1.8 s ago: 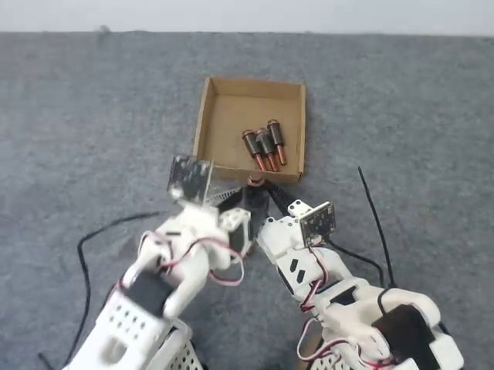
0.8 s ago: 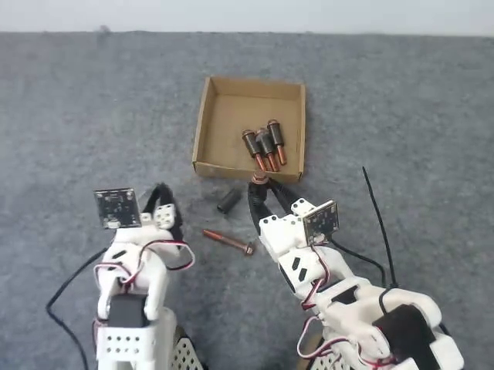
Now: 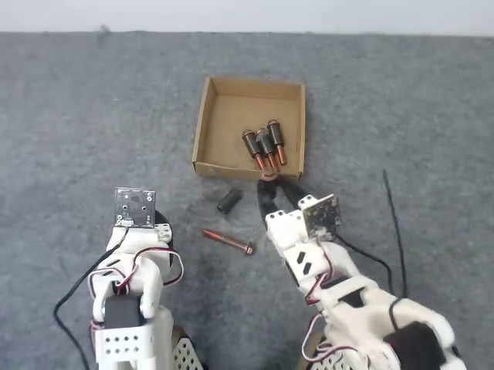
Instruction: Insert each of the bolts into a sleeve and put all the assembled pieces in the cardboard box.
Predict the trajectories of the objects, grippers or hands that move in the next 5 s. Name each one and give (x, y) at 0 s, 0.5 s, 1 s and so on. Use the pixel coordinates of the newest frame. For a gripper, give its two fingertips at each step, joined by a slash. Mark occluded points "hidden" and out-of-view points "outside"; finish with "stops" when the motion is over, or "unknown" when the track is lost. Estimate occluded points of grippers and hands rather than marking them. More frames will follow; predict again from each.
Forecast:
copper bolt: (269, 185) (278, 153) (281, 139) (285, 135) (288, 140) (290, 144) hidden hidden (290, 146) stops
black sleeve: (269, 183) (277, 151) (280, 135) (284, 129) (286, 133) hidden hidden hidden (289, 140) stops
right gripper: (261, 183)/(276, 179) (269, 152)/(286, 147) (271, 135)/(289, 132) (276, 130)/(292, 127) (280, 136)/(296, 134) (282, 140)/(300, 137) (277, 170)/(296, 165) (265, 209)/(283, 205) (245, 213)/(266, 211) (228, 205)/(253, 206) (222, 200)/(247, 203)

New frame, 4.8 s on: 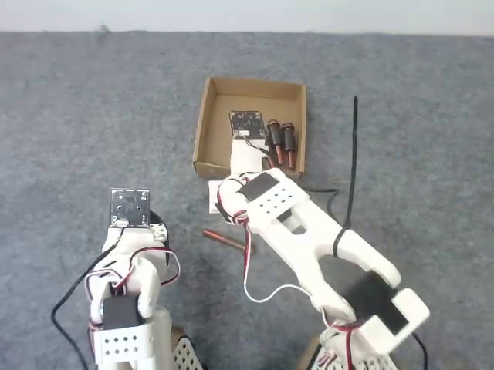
black sleeve: hidden hidden hidden hidden (313, 211) (352, 232) (360, 230) stops
left gripper: (146, 210)/(151, 210) (146, 210)/(151, 210) (146, 210)/(151, 210) (146, 210)/(151, 210) (146, 210)/(151, 210) (146, 210)/(151, 210) (145, 210)/(150, 210) (128, 197)/(134, 197) (117, 180)/(123, 179) (155, 203)/(161, 203) (190, 224)/(195, 227)
right gripper: (223, 201)/(249, 203) (221, 199)/(245, 203) (221, 198)/(240, 203) (247, 201)/(260, 206) (306, 210)/(321, 210) (345, 229)/(360, 232) (353, 227)/(367, 230) stops

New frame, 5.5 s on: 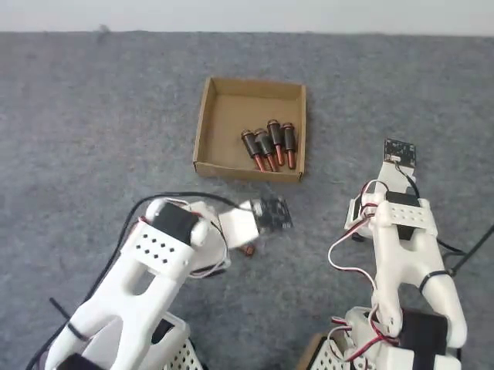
copper bolt: (229, 242) hidden hidden hidden hidden hidden hidden hidden (209, 215) stops
left gripper: (214, 237)/(217, 250) (218, 237)/(219, 256) (225, 237)/(227, 258) (233, 236)/(235, 260) (236, 238)/(239, 255) (235, 235)/(239, 244) (234, 226)/(239, 232) (223, 214)/(230, 217) (205, 204)/(213, 204) stops

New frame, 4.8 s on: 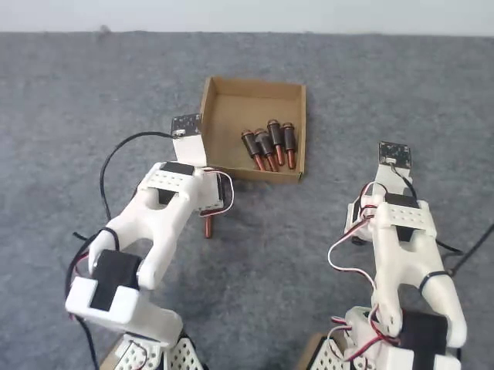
black sleeve: (360, 233) (360, 233) (360, 233) hidden (361, 137) (345, 127) (331, 135) (316, 143) (298, 159) (274, 185) (268, 191)
copper bolt: (208, 213) (206, 213) (178, 205) (173, 208) (173, 208) (173, 208) (173, 207) (173, 206) (173, 206) (173, 206) (188, 187)
left gripper: (203, 203)/(211, 203) (201, 203)/(210, 203) (172, 196)/(181, 194) (167, 199)/(175, 197) (167, 199)/(175, 197) (167, 199)/(175, 197) (167, 198)/(175, 196) (167, 197)/(175, 195) (167, 197)/(175, 195) (167, 197)/(175, 196) (182, 178)/(191, 178)
right gripper: (353, 230)/(367, 233) (353, 230)/(367, 233) (353, 230)/(367, 233) (358, 181)/(374, 183) (353, 135)/(370, 136) (336, 125)/(353, 126) (323, 134)/(339, 133) (309, 142)/(325, 140) (291, 158)/(306, 156) (267, 186)/(281, 182) (261, 191)/(276, 188)

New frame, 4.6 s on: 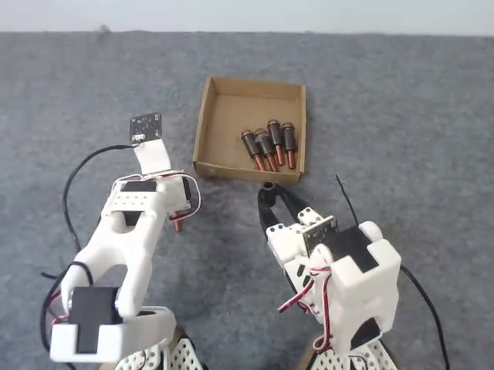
black sleeve: (269, 190) (268, 191) (268, 191) (268, 191) (263, 195) (254, 197) (244, 194) (242, 190) (240, 193) (239, 194) hidden
copper bolt: (173, 207) (192, 182) (211, 158) (230, 134) (228, 149) (227, 158) (224, 158) (222, 159) (226, 164) (230, 167) (234, 178)
left gripper: (167, 197)/(175, 196) (186, 174)/(195, 173) (205, 150)/(215, 150) (225, 126)/(235, 127) (222, 140)/(234, 142) (220, 149)/(233, 151) (217, 150)/(230, 151) (215, 151)/(228, 152) (220, 156)/(232, 158) (224, 159)/(236, 160) (227, 171)/(240, 173)
right gripper: (262, 191)/(276, 187) (261, 191)/(276, 188) (261, 192)/(276, 188) (260, 192)/(276, 188) (255, 196)/(270, 191) (247, 199)/(261, 193) (237, 197)/(251, 190) stops

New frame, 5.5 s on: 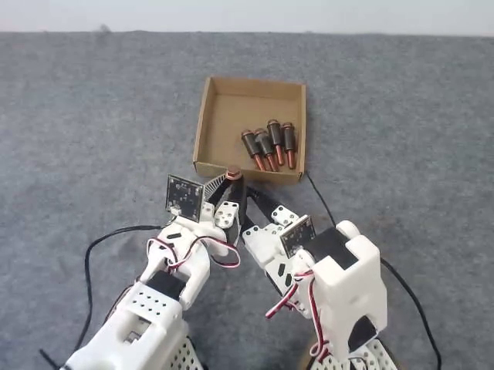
black sleeve: hidden (246, 190) (246, 190) (246, 190) (245, 190) (248, 189) (257, 190) (278, 188) (282, 182) hidden hidden
copper bolt: (235, 183) (246, 190) (246, 190) hidden (245, 190) (248, 190) (259, 193) (279, 191) (284, 187) (286, 190) (288, 193)
left gripper: (228, 174)/(241, 177) (229, 177)/(259, 183) (229, 173)/(259, 182) (221, 165)/(252, 170) (189, 166)/(203, 167) (170, 189)/(177, 189) (158, 210)/(163, 210) stops
right gripper: (234, 196)/(248, 189) (240, 192)/(255, 185) (240, 192)/(255, 185) (239, 191)/(253, 184) (239, 191)/(253, 184) (242, 190)/(256, 183) (251, 190)/(266, 184) (269, 186)/(286, 180) (274, 183)/(291, 177) (276, 184)/(293, 179) (278, 187)/(294, 182)

